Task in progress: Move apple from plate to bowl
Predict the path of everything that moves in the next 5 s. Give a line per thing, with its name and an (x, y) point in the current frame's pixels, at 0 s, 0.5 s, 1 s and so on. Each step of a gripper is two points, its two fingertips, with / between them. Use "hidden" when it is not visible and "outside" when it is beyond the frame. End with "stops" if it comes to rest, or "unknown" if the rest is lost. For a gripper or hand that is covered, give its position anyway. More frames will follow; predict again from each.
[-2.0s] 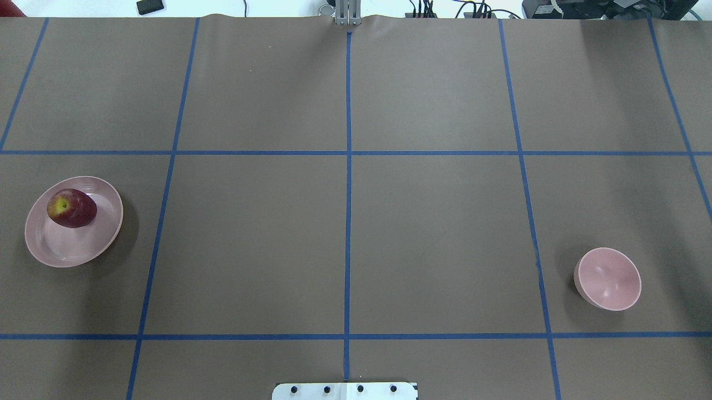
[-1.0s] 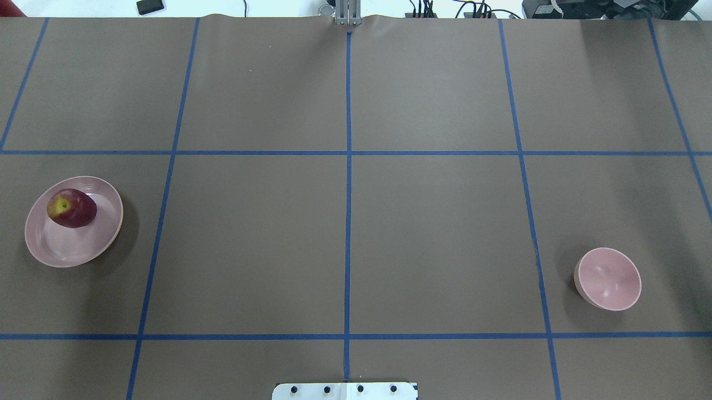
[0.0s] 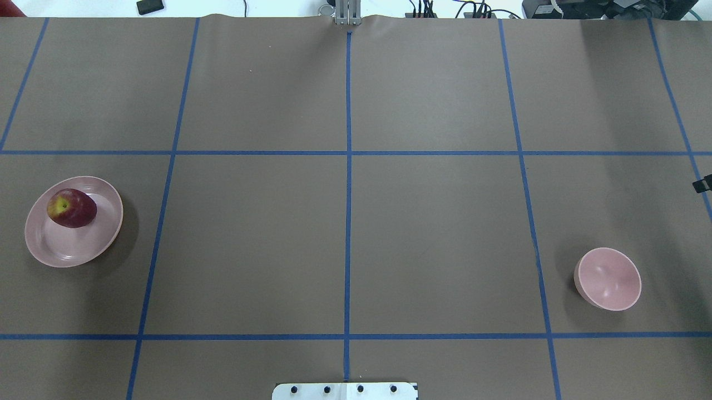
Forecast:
red apple: (71, 208) (71, 208) (71, 208) (71, 208) (71, 208) (71, 208) (71, 208) (71, 208) (71, 208) (74, 209) (93, 201)
pink bowl: (607, 279) (607, 279) (607, 279) (607, 279) (607, 279) (605, 279) (589, 273) (540, 233) (457, 183) (393, 163) (359, 164)
robot's left gripper: outside outside/(9, 190) outside/(20, 184) outside/(32, 169) (4, 161)/(35, 170) (5, 163)/(37, 172) (10, 174)/(42, 182) (20, 190)/(57, 198) (38, 201)/(76, 210) (51, 205)/(89, 213) (63, 208)/(95, 215)
robot's right gripper: (698, 188)/outside (649, 211)/(684, 204) (628, 228)/(662, 221) (613, 242)/(647, 235) (608, 263)/(641, 254) (607, 273)/(630, 266) (613, 267)/(614, 267) (569, 233)/(570, 233) (480, 181)/(482, 181) (420, 165)/(422, 165) (384, 164)/(385, 164)

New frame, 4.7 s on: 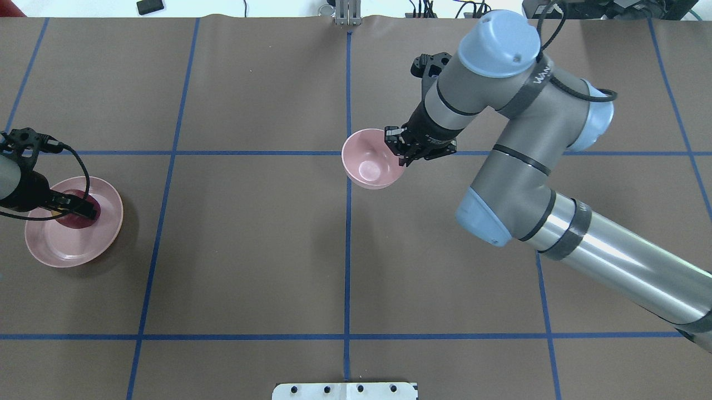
red apple: (76, 209) (102, 196) (152, 187) (220, 179) (288, 172) (327, 172) (334, 180) (341, 188) stops
pink bowl: (373, 159) (351, 167) (343, 173) (343, 178) (344, 183) stops
pink plate: (73, 221) (84, 216) stops
robot's left gripper: (56, 207)/(93, 215) (75, 204)/(106, 210) (156, 171)/(191, 172) (225, 164)/(261, 162) (287, 164)/(323, 160) (317, 175)/(352, 172) (323, 186)/(358, 184) (324, 188)/(360, 187) (321, 183)/(362, 181) (219, 173)/(262, 175) (30, 146)/(72, 162)
robot's right gripper: (404, 163)/(405, 163) (377, 167)/(378, 167) (367, 180)/(369, 180) (367, 186)/(386, 188) (422, 172)/(463, 179) (489, 179)/(530, 185) (505, 183)/(546, 188) (507, 184)/(548, 188) (508, 182)/(549, 186) (563, 164)/(604, 166) (641, 158)/(683, 153)

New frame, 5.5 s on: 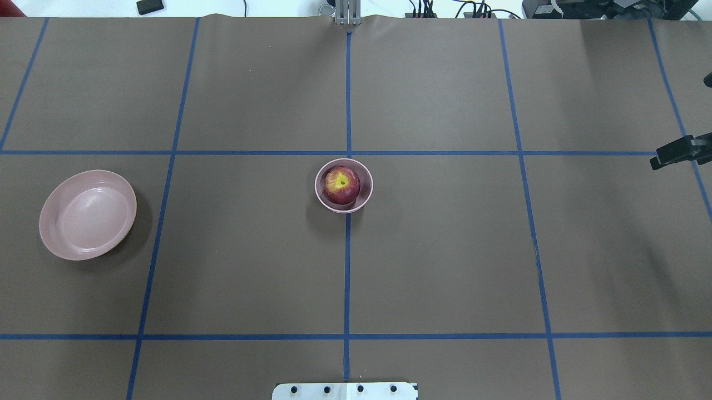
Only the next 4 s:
robot's right gripper: (654, 165)/(697, 160) (691, 172)/outside (703, 168)/outside (700, 161)/outside (699, 161)/outside (699, 160)/outside (701, 160)/outside (706, 155)/outside (711, 160)/outside

